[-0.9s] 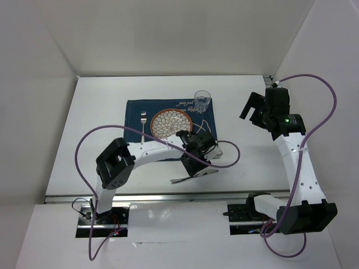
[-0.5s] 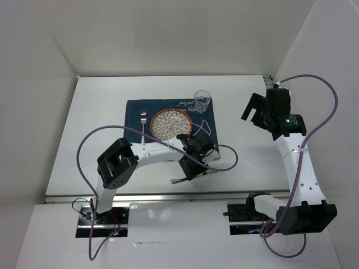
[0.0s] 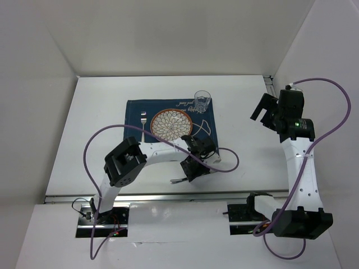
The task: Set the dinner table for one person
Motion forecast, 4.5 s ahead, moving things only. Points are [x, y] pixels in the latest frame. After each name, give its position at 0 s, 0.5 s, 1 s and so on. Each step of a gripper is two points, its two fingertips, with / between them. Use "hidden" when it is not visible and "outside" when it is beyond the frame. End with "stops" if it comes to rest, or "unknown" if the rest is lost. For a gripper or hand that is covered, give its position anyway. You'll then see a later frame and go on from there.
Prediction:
silver table knife: [194, 176] [194, 177] [196, 176] [199, 157] [202, 140] [206, 133] [205, 129] [204, 127] stops
robot's left gripper: [187, 174]/[191, 182] [189, 177]/[191, 180] [191, 178]/[192, 180] [191, 165]/[193, 167] [198, 143]/[201, 144] [204, 139]/[206, 138] [202, 137]/[205, 136] [203, 132]/[206, 132] [200, 134]/[206, 132] [203, 127]/[213, 126]

